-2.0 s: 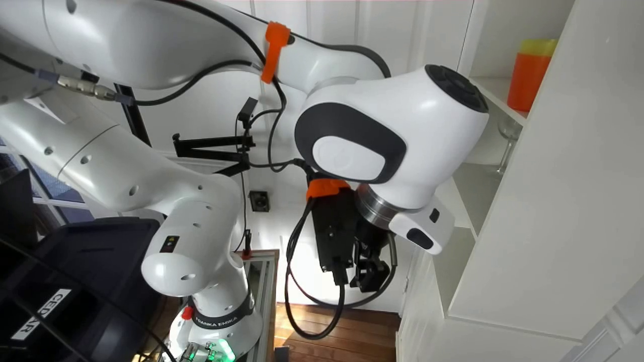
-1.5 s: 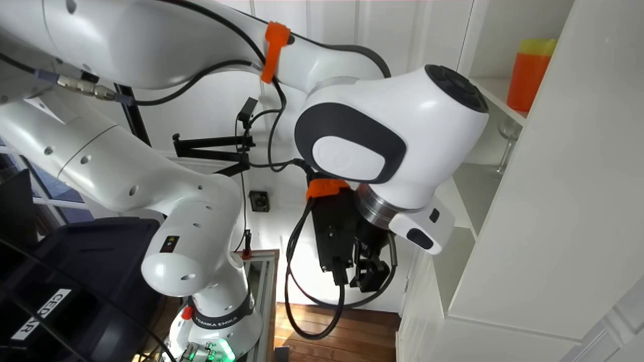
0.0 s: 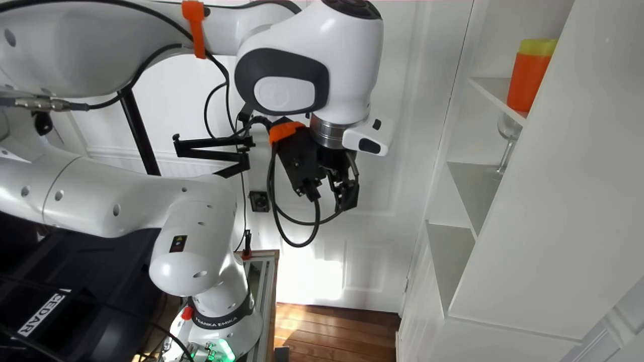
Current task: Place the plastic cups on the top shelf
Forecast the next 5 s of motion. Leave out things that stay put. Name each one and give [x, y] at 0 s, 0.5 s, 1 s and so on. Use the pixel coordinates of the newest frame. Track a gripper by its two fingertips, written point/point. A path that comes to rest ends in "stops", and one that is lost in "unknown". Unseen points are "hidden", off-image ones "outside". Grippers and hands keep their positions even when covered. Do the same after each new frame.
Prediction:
gripper: [340, 211]/[323, 181] [340, 211]/[323, 181] [340, 212]/[323, 181] [371, 178]/[348, 154] [401, 131]/[377, 114] [422, 108]/[403, 93] [448, 94]/[429, 84] [453, 96]/[434, 86] [469, 98]/[450, 87] [483, 95]/[464, 85] [497, 89]/[476, 79]

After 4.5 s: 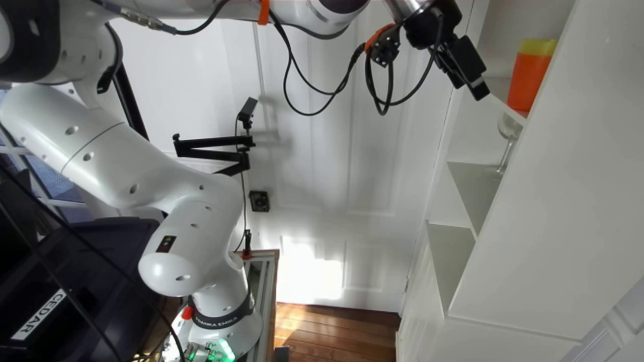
stacked orange and yellow plastic cups: [530, 75] [530, 75] [530, 75] [530, 75] [531, 75] [533, 74] [520, 65] [492, 59] [466, 38] [463, 26] [472, 4]
gripper: [483, 96]/[463, 86] [495, 89]/[475, 79] [509, 94]/[488, 81] [526, 97]/[503, 84] [538, 102]/[514, 88] [541, 104]/[522, 93] [534, 88]/[512, 80] [492, 92]/[468, 88] [470, 72]/[440, 72] [471, 58]/[438, 61] [492, 14]/[454, 24]

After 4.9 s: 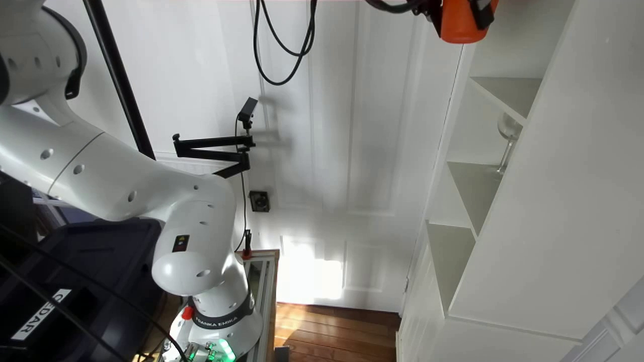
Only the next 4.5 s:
gripper: [487, 26]/[451, 34] outside outside outside outside outside outside outside outside outside

